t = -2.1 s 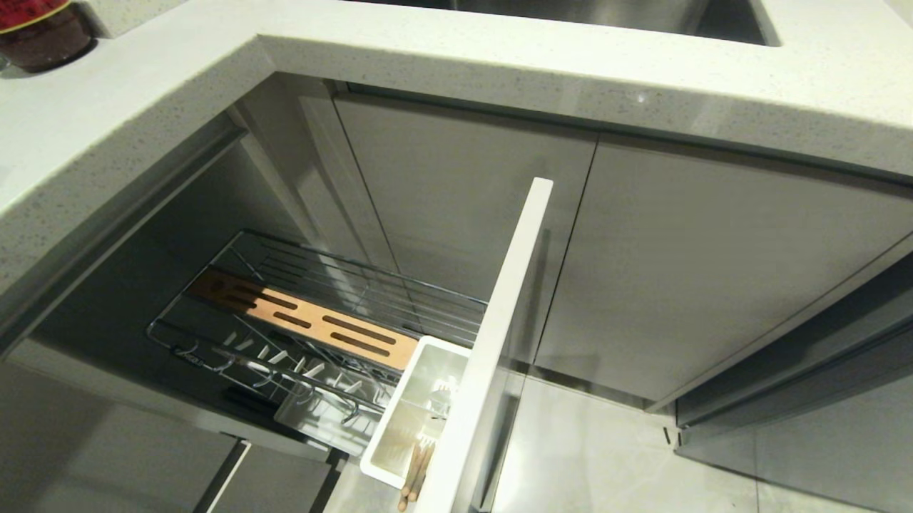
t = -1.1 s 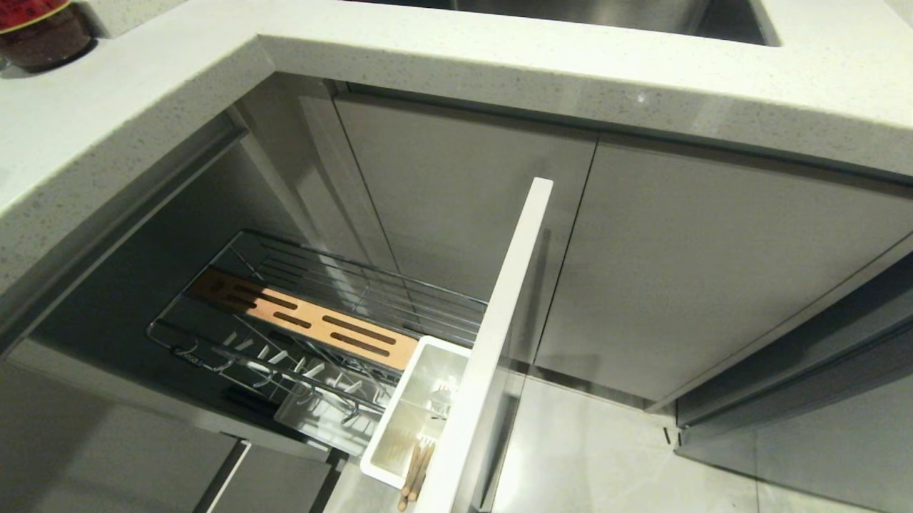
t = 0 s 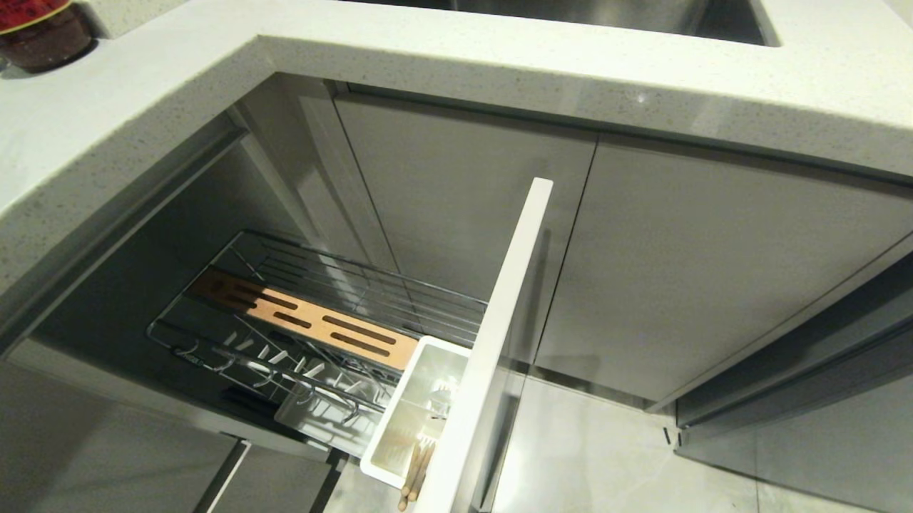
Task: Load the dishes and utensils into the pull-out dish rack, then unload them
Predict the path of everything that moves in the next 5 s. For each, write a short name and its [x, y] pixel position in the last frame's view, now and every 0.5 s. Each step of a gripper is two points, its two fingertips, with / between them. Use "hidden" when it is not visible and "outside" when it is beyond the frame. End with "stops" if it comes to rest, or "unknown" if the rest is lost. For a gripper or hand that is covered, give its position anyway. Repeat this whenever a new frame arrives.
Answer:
pull-out wire dish rack with gray front panel: [388, 366] [388, 366] [388, 366] [388, 366] [388, 366] [388, 366] [394, 375] [401, 385] [408, 396] [415, 408] [418, 421]

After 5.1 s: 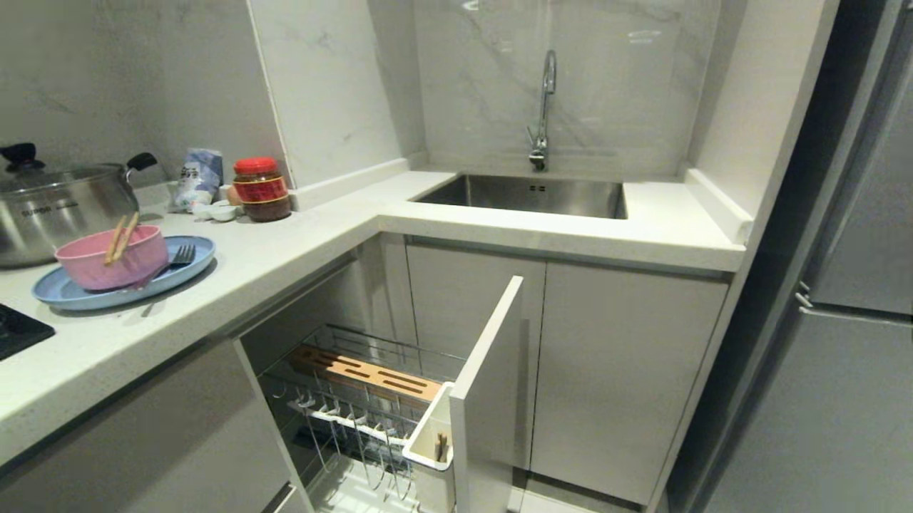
pull-out wire dish rack with gray front panel: [419, 425] [419, 431] [419, 432] [419, 432] [419, 432] [419, 432] [419, 432] [419, 432] [418, 431] [408, 429] [386, 423]
robot's left gripper: outside outside outside outside outside [423, 220]/[425, 220] [495, 320]/[496, 320] [497, 358]/[499, 358] [494, 374]/[495, 374] [474, 370]/[475, 370] [454, 363]/[455, 363]

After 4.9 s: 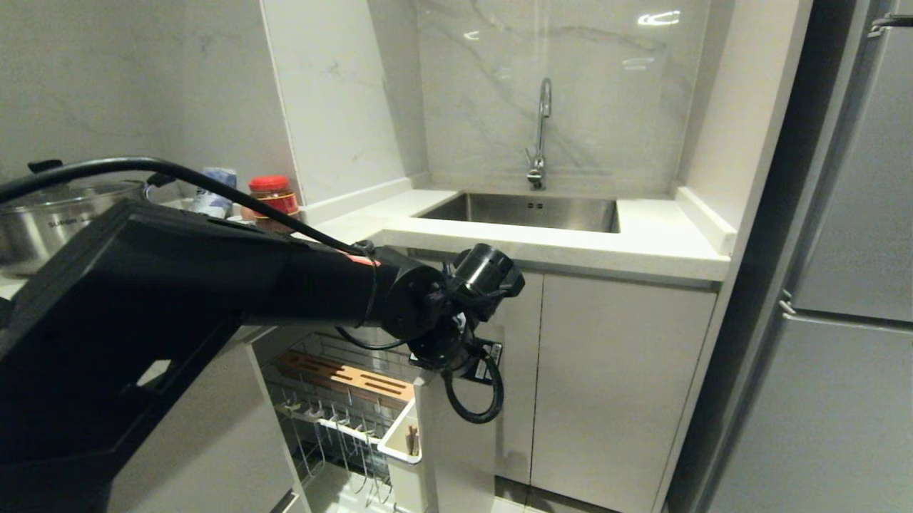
pull-out wire dish rack with gray front panel: [392, 425] [368, 418] [343, 411] [322, 405] [303, 400] [292, 396] [287, 394] stops
robot's left gripper: [459, 366]/[460, 366] [431, 354]/[432, 355] [396, 337]/[396, 337] [364, 327]/[365, 328] [340, 323]/[341, 323] [328, 320]/[329, 320] [329, 318]/[330, 318] [339, 281]/[340, 281] [282, 189]/[283, 189] outside outside

